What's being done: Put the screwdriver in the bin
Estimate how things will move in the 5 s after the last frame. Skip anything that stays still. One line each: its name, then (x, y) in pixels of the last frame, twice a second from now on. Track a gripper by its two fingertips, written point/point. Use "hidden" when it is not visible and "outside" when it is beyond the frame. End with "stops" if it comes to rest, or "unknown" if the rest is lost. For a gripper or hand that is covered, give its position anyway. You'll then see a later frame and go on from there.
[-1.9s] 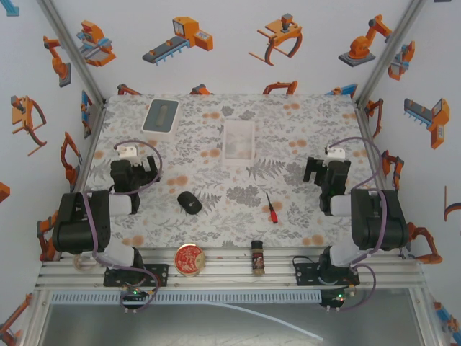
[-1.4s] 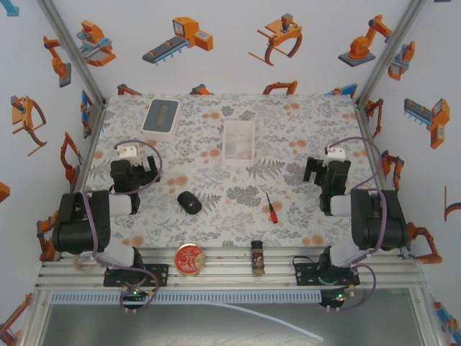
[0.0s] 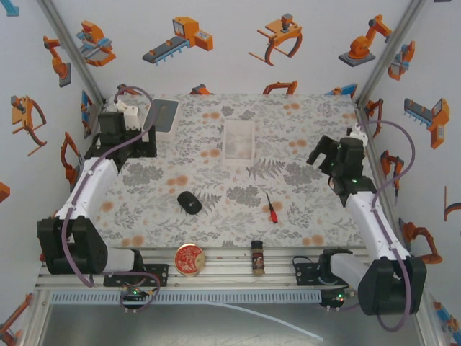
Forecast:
red-handled screwdriver: (272, 210) (272, 210) (272, 210) (271, 210) (271, 209) (271, 209) (268, 196) (265, 183) (255, 165) (245, 144) (238, 139)
left gripper: (115, 128)/(152, 127) (117, 129)/(154, 129) (118, 130)/(156, 130) (119, 130)/(157, 131) (118, 130)/(157, 130) (118, 129)/(156, 129) (117, 131)/(156, 131) (117, 132)/(155, 133) (117, 135)/(155, 136) (116, 140)/(154, 142) (115, 142)/(154, 144)
right gripper: (323, 137)/(359, 154) (289, 171)/(320, 178) (268, 196)/(293, 197) (267, 202)/(285, 203) (267, 204)/(280, 204) (267, 205)/(274, 205) (264, 193)/(272, 192) (261, 181)/(269, 180) (251, 162)/(258, 162) (241, 140)/(248, 139) (234, 136)/(241, 135)

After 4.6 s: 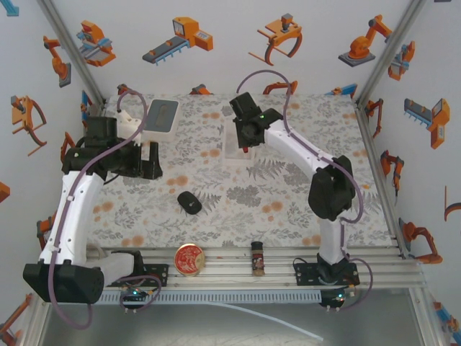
red-handled screwdriver: (243, 139) (236, 139) (236, 143) (236, 147) stops
left gripper: (115, 141)/(154, 143) (115, 143)/(154, 144) (115, 143)/(154, 145) (115, 144)/(154, 145) (116, 144)/(155, 146) (115, 145)/(154, 146) (115, 145)/(154, 146) (115, 144)/(154, 146) (115, 138)/(154, 138) (113, 140)/(148, 137) (112, 158)/(143, 147)
right gripper: (239, 136)/(246, 135) (233, 136)/(240, 135) (232, 140)/(239, 139) (232, 144)/(240, 143) (231, 144)/(239, 143) (229, 143)/(243, 142) (228, 138)/(244, 137) (234, 113)/(257, 112) (246, 117)/(278, 114) (270, 137)/(309, 133) (312, 163)/(354, 172)

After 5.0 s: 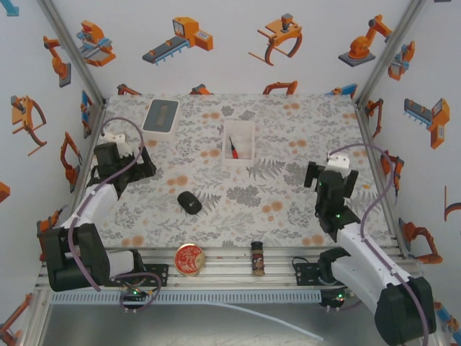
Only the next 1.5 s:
left gripper: (112, 158)/(143, 147) (115, 167)/(145, 160) (119, 171)/(150, 164) (121, 166)/(152, 159)

